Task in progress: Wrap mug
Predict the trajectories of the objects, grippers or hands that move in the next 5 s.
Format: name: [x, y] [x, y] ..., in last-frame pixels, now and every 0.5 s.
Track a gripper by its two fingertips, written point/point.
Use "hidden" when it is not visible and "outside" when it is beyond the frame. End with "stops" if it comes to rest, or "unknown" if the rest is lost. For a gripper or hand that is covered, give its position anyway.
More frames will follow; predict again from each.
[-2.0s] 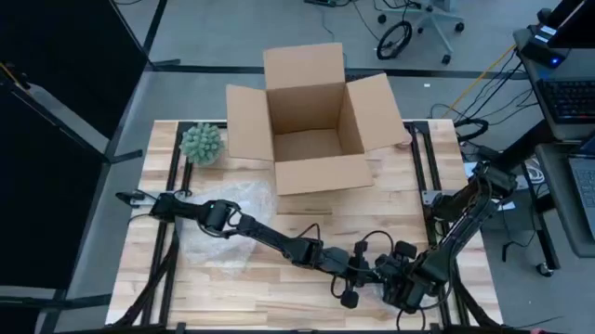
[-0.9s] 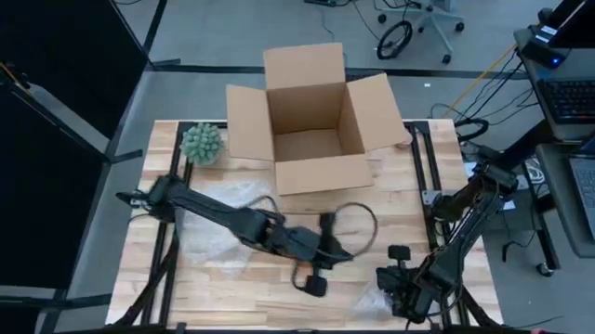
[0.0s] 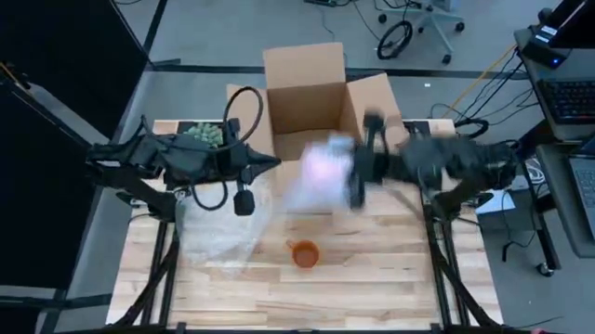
bubble-wrapped pink mug: [322, 173] [311, 119] [311, 144] [312, 146] [313, 143] stops
left gripper: [281, 160]/[281, 162] [276, 154]/[276, 157] [284, 159]/[284, 161] [287, 165]/[287, 168] [285, 170]/[285, 173] [285, 171]/[285, 174] [285, 173]/[285, 175] [288, 181]/[287, 184] [284, 193]/[282, 200] [266, 209]/[261, 222] [254, 228]/[245, 245]
right gripper: [335, 162]/[335, 173] [314, 109]/[313, 120] [303, 139]/[303, 149] [298, 136]/[300, 153] [303, 126]/[304, 150] [309, 119]/[308, 144] [315, 112]/[311, 137] [321, 126]/[319, 152] [327, 164]/[330, 190] [336, 197]/[341, 223] [341, 222]/[345, 248]

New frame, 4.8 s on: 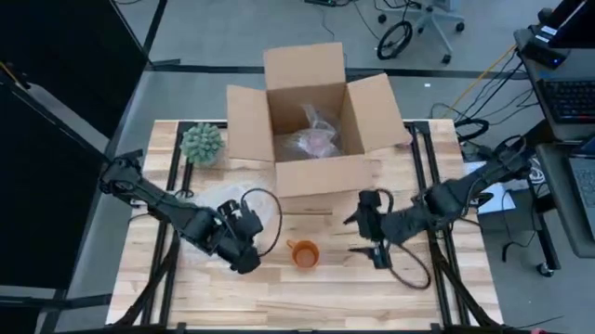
orange mug: [304, 254] [304, 254] [304, 254] [308, 253] [318, 250] [331, 243] [347, 232] [364, 222] [370, 218] stops
bubble wrap sheet: [226, 225] [226, 225] [226, 225] [226, 225] [226, 225] [226, 226] [226, 227] [227, 228] [226, 228] [228, 230] [236, 237]
left gripper: [255, 226]/[245, 244] [254, 230]/[243, 247] [254, 233]/[244, 249] [255, 236]/[247, 248] [255, 239]/[249, 247] [255, 239]/[251, 246] [257, 238]/[254, 244] [258, 238]/[256, 242] [259, 234]/[257, 238] [261, 231]/[259, 235] [267, 241]/[266, 244]
right gripper: [343, 223]/[349, 250] [338, 220]/[339, 245] [328, 218]/[326, 240] [318, 221]/[316, 239] [317, 232]/[320, 243] [328, 229]/[332, 238] [346, 219]/[349, 226] [364, 208]/[367, 214] [370, 198]/[370, 208] [366, 194]/[362, 210] [351, 219]/[349, 236]

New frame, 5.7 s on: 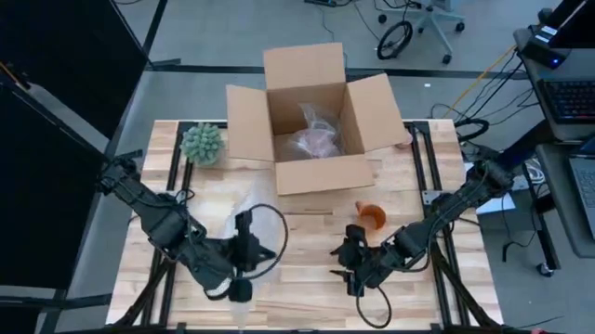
bubble wrap sheet: [247, 248] [264, 255] [270, 258] [272, 260] [276, 259] [284, 260] [292, 258] [299, 256] [302, 256] [306, 259] [308, 261]
left gripper: [276, 254]/[276, 257] [283, 261]/[283, 264] [277, 263]/[277, 265] [279, 263]/[279, 265] [285, 257]/[285, 260] [276, 255]/[275, 258] [259, 242]/[257, 245] [241, 229]/[240, 233] [247, 229]/[239, 246] [258, 248]/[251, 263] [250, 256]/[244, 266]
right gripper: [330, 253]/[330, 272] [325, 253]/[325, 271] [305, 251]/[306, 269] [284, 237]/[283, 253] [298, 249]/[300, 260] [321, 260]/[322, 263] [334, 264]/[335, 268] [347, 268]/[349, 272] [348, 269]/[350, 272] [347, 268]/[350, 274] [355, 260]/[359, 272]

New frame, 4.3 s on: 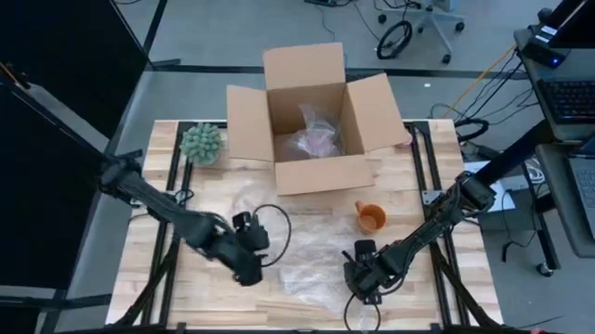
orange mug: [371, 218] [371, 218] [371, 218] [371, 218] [371, 218] [370, 217] [325, 254] [317, 253] [309, 253] [302, 252] [302, 252]
left gripper: [263, 243]/[255, 263] [251, 255]/[245, 264] [255, 253]/[248, 270] stops
right gripper: [346, 268]/[348, 272] [350, 269]/[353, 278] [370, 234]/[373, 252] [367, 209]/[372, 224] [365, 209]/[369, 216] [365, 207]/[368, 212] [332, 238]/[335, 244] [332, 239]/[335, 250] [331, 240]/[335, 256] [341, 249]/[344, 270] [371, 270]/[370, 284]

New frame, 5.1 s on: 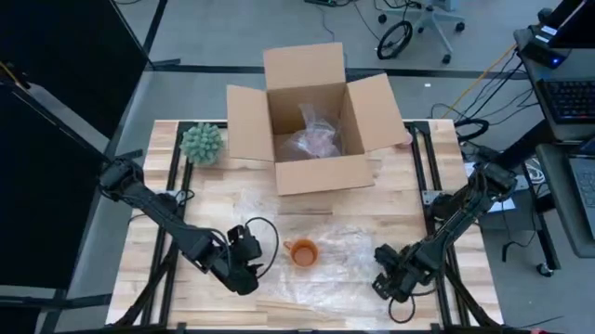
bubble wrap sheet: [311, 263] [308, 263] [301, 263] [286, 256] [282, 252] [280, 252] [274, 252] [274, 252] [274, 252] [274, 252] [279, 255]
left gripper: [258, 253]/[255, 271] [260, 253]/[258, 270] [260, 253]/[258, 270] [260, 253]/[258, 270] [261, 253]/[260, 269] [285, 247]/[288, 262] [298, 246]/[299, 257] [299, 248]/[301, 257] [301, 247]/[301, 257] [306, 247]/[303, 260] [308, 250]/[304, 263]
right gripper: [376, 274]/[374, 286] [359, 284]/[358, 287] [339, 278]/[338, 281] [310, 258]/[310, 261] [297, 247]/[297, 250] [297, 233]/[293, 250] [293, 232]/[291, 248] [306, 236]/[306, 252] [302, 249]/[303, 258] [302, 250]/[303, 257] [307, 248]/[308, 256]

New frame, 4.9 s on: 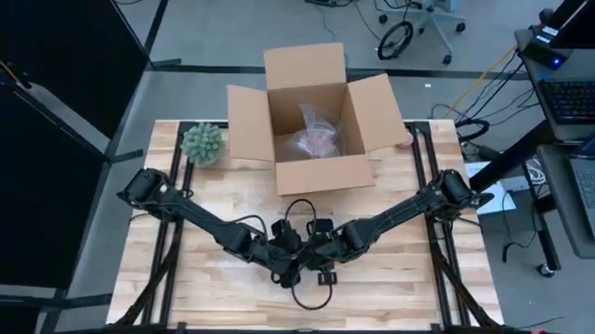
bubble wrap sheet: [279, 254] [282, 257] [281, 258] [281, 259] [281, 260] [281, 260] [281, 260] [281, 260] [281, 263] [282, 264] [284, 269]
left gripper: [308, 250]/[304, 263] [307, 252]/[303, 264] [310, 253]/[307, 263] [313, 254]/[311, 262] [315, 254]/[313, 262] [316, 254]/[314, 262] [314, 253]/[311, 265] [308, 254]/[302, 272] [308, 259]/[301, 277] [311, 261]/[305, 279] [312, 264]/[306, 280]
right gripper: [306, 250]/[307, 256] [310, 244]/[311, 253] [312, 248]/[313, 256] [315, 251]/[316, 259] [321, 249]/[322, 258] [319, 240]/[318, 254] [311, 241]/[311, 255] [308, 245]/[310, 255] stops

